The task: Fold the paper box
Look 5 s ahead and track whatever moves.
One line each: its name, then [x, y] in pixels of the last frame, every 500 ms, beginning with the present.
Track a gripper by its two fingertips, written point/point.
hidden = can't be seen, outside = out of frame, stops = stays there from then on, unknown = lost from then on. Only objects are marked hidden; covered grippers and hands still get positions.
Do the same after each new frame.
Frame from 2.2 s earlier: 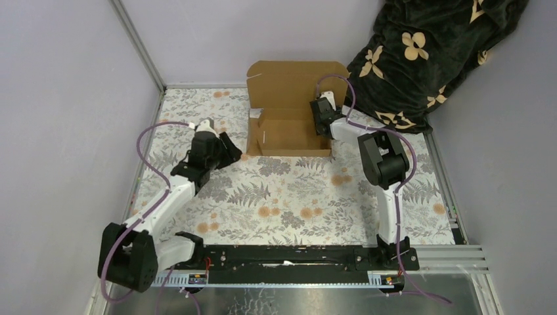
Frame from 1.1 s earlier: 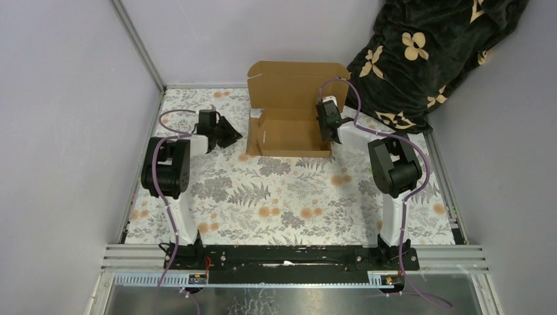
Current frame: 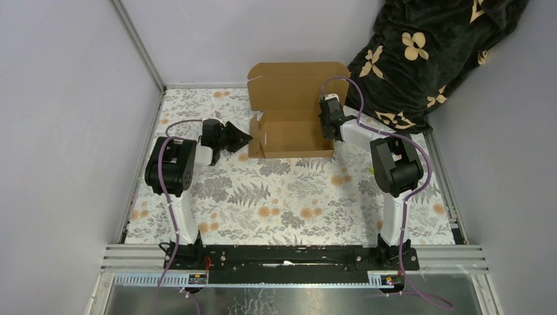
robot's left gripper: [247, 140]/[251, 136] [251, 142]/[253, 137] [254, 134]/[255, 130] [257, 132]/[261, 128] [263, 127]/[269, 125] [263, 125]/[270, 123] [262, 123]/[269, 121] [262, 124]/[268, 124] [256, 129]/[262, 129] [254, 134]/[260, 134] [252, 137]/[258, 138]

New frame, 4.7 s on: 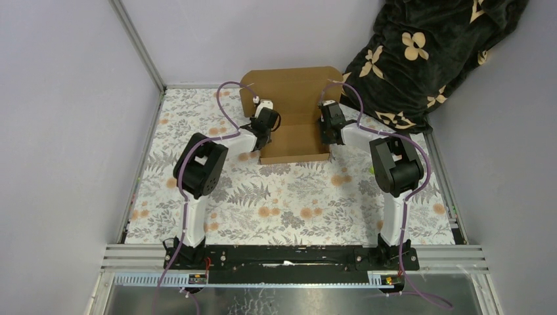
brown cardboard box: [292, 114] [291, 116] [292, 120] [294, 124] [295, 127] stops
robot's left gripper: [255, 135]/[259, 135] [254, 138]/[255, 138] [254, 138]/[254, 138] [258, 141]/[258, 141] [257, 146]/[258, 146] [258, 148]/[259, 148] [252, 149]/[261, 150] [254, 153]/[264, 153] [259, 158]/[259, 158] [261, 159]/[261, 159] [256, 159]/[263, 160]
robot's right gripper: [325, 140]/[327, 140] [324, 141]/[326, 141] [323, 142]/[325, 141] [328, 149]/[331, 148] [329, 150]/[332, 149] stops

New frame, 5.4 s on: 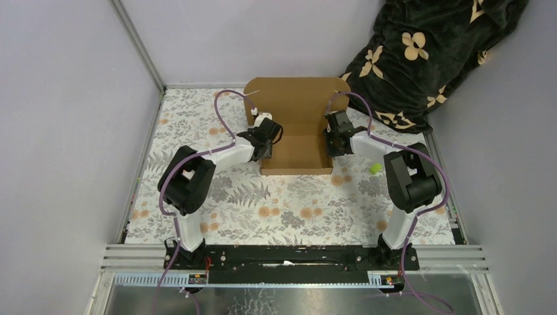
robot's left gripper: [253, 151]/[263, 152] [256, 145]/[265, 145] [260, 142]/[260, 142] [259, 144]/[259, 144] [257, 146]/[259, 147] [253, 149]/[260, 150] [256, 142]/[264, 143] [256, 140]/[263, 140] [260, 141]/[261, 141] [252, 140]/[262, 141] [252, 145]/[261, 145]

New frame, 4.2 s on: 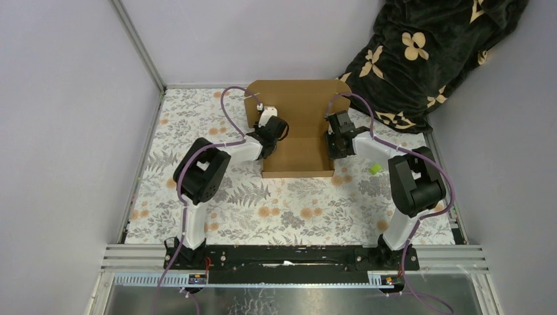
small green block: [376, 168] [376, 168] [376, 168] [376, 168] [376, 168] [376, 168] [375, 168] [375, 166] hidden hidden [302, 157]
robot's left gripper: [257, 140]/[263, 140] [251, 136]/[262, 136] [249, 154]/[258, 154] [247, 141]/[258, 141] [241, 155]/[263, 153] [242, 162]/[263, 159] [243, 163]/[264, 160] [243, 164]/[264, 161] [247, 162]/[269, 159] [242, 144]/[264, 140] [238, 149]/[260, 144]
robot's right gripper: [330, 157]/[333, 157] [330, 158]/[335, 157] [327, 155]/[337, 154] [328, 144]/[343, 142] [356, 150]/[380, 155] [367, 164]/[389, 172] [367, 167]/[386, 175] [375, 169]/[380, 171] [354, 138]/[360, 139] [306, 143]/[312, 143] [288, 156]/[300, 154]

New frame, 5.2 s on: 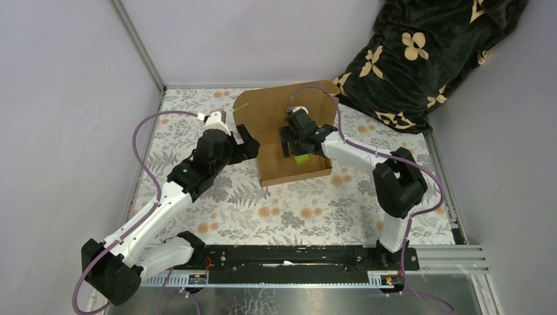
robot's left gripper: [236, 148]/[258, 143] [215, 129]/[237, 122] [227, 118]/[249, 116] [226, 110]/[248, 111] [224, 109]/[246, 112] [227, 110]/[243, 112] [232, 112]/[244, 114] [233, 109]/[242, 110] [238, 110]/[241, 110] stops
robot's right gripper: [285, 152]/[303, 148] [298, 128]/[321, 119] [323, 117]/[345, 107] [325, 111]/[343, 100] [327, 97]/[343, 86] [330, 100]/[338, 94] [328, 100]/[334, 95] [326, 96]/[331, 92] [324, 97]/[326, 95] [321, 101]/[325, 98] [326, 102]/[329, 101]

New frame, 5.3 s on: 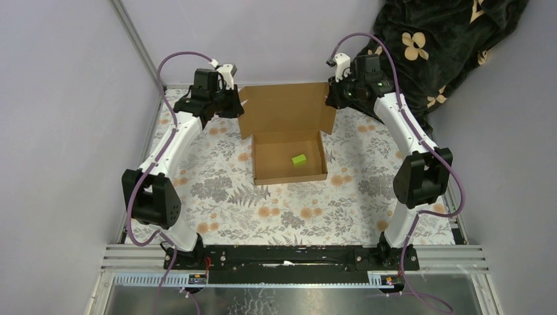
brown cardboard box: [288, 132] [287, 132] [287, 135] [287, 138] [288, 140] [289, 143] [290, 149] [290, 155] [287, 152] stops
robot's left gripper: [241, 110]/[243, 110] [248, 111]/[251, 111] [249, 116]/[252, 116] [250, 119]/[254, 119] [251, 125]/[254, 126] [253, 132]/[256, 132] [254, 144]/[257, 144] [256, 165]/[260, 166] [251, 172]/[264, 173] [250, 173]/[264, 174] [252, 179]/[266, 180]
robot's right gripper: [326, 103]/[327, 102] [324, 104]/[324, 104] [322, 108]/[322, 108] [323, 108]/[323, 108] [323, 111]/[323, 111] [324, 115]/[324, 115] [324, 131]/[324, 131] [325, 154]/[325, 154] [326, 169]/[328, 169] [323, 174]/[330, 173] [323, 161]/[335, 159]

